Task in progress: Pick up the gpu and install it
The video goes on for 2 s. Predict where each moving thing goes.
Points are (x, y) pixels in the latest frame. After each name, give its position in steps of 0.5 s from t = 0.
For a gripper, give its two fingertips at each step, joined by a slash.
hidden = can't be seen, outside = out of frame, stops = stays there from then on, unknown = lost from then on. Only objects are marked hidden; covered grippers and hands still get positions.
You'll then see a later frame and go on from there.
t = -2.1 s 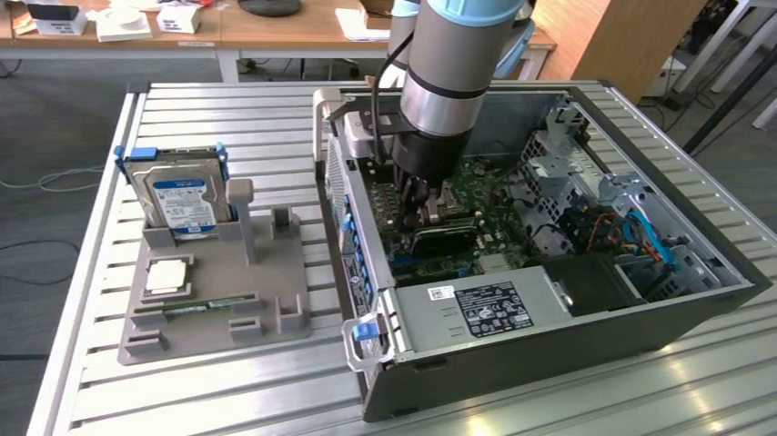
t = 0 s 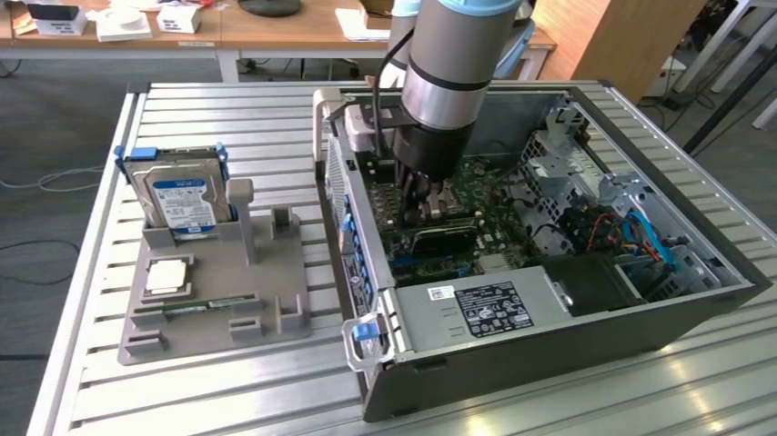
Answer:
black robot gripper: (413, 222)/(412, 212) (414, 214)/(413, 204) (416, 206)/(414, 197) stops

